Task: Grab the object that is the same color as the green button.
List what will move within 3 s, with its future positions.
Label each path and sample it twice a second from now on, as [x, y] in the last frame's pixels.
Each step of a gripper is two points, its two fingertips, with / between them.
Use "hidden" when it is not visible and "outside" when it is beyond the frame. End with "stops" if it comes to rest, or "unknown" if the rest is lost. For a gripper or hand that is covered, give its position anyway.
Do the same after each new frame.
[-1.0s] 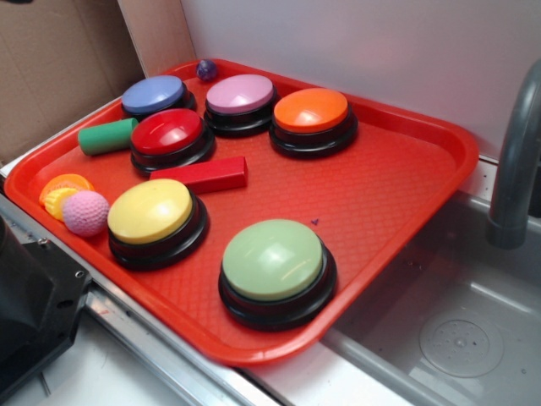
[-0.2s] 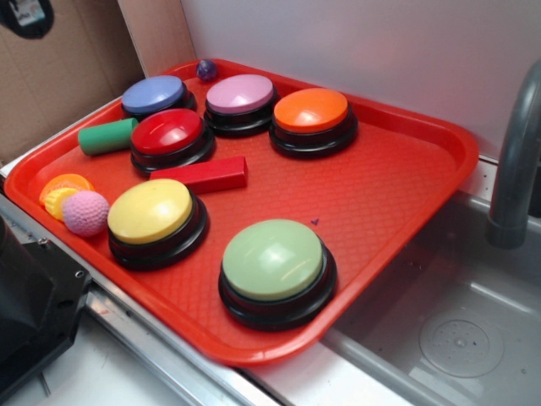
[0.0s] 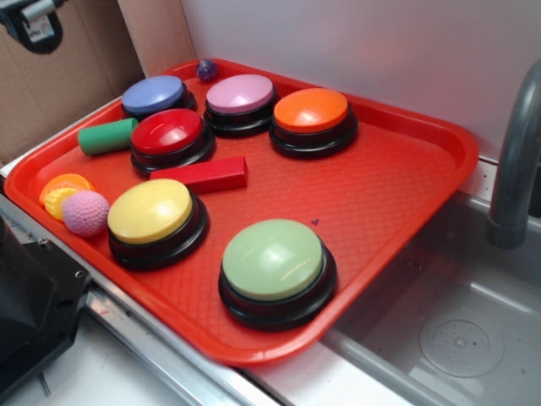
green cylinder: [108, 136] [108, 136] [108, 136] [108, 136] [109, 136] [101, 121] [100, 96]
robot's right gripper: [27, 27]/[55, 48] [55, 58]/[63, 84] [87, 88]/[88, 115] [104, 118]/[103, 146] [109, 135]/[106, 159] [111, 139]/[108, 160] [86, 109]/[96, 124]

